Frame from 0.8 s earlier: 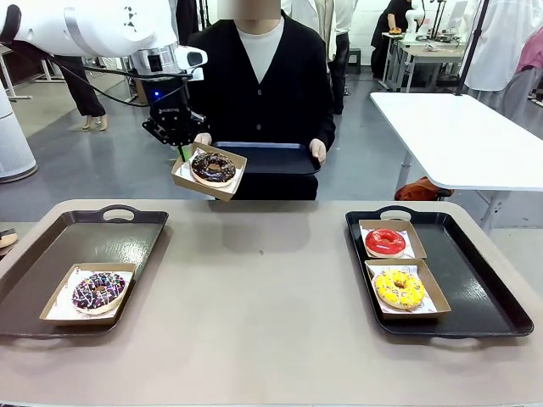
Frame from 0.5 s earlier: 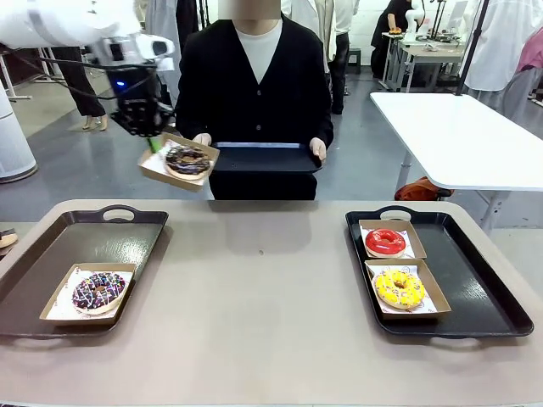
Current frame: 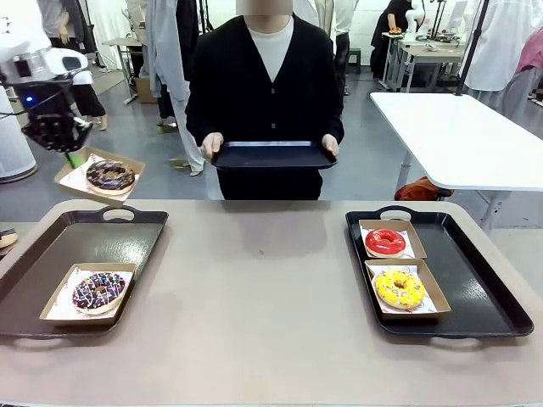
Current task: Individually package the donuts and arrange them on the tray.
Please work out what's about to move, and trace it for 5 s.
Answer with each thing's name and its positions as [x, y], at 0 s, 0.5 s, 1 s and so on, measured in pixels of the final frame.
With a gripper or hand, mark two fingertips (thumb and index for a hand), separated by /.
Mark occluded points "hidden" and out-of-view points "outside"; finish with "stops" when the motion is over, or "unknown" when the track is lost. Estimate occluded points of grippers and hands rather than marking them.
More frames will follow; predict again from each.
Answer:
boxed chocolate donut: [100, 176] [111, 217] [126, 230] [125, 232] [124, 233] [122, 233] [121, 235] stops
small flat black tray: [274, 155] [323, 146] [360, 140] [387, 136] [413, 138] [438, 143] [460, 148] [467, 157] stops
hand on the left: [216, 149]/[211, 159] [268, 146]/[273, 157] [316, 145]/[320, 154] [374, 146]/[374, 154] [414, 152]/[412, 159] [449, 159]/[445, 166] [480, 166]/[473, 172] [490, 170]/[485, 177] [481, 170]/[479, 177] stops
hand on the right: [328, 148]/[334, 156] [360, 133]/[371, 140] [378, 124]/[392, 128] [380, 118]/[398, 120] [395, 121]/[409, 121] [413, 126]/[422, 124] [430, 132]/[435, 129] [440, 139]/[448, 136] stops
robot's left gripper: [73, 168]/[72, 168] [85, 208]/[85, 208] [102, 225]/[101, 225] [101, 226]/[100, 226] [101, 226]/[100, 226] [97, 224]/[96, 224] [104, 227]/[92, 227] [104, 226]/[87, 226] [109, 222]/[76, 221] stops

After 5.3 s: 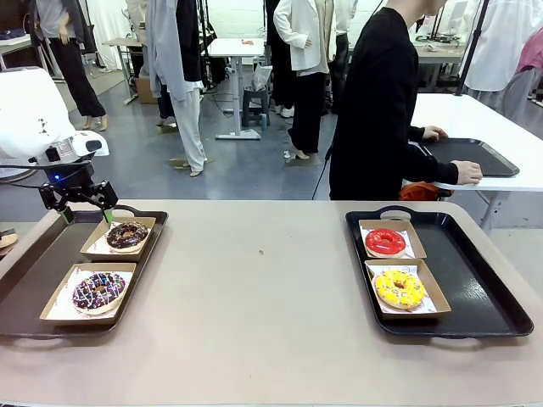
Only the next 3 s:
robot's left gripper: [108, 221]/[72, 222] [109, 220]/[73, 220] [74, 169]/[51, 190] outside outside outside outside

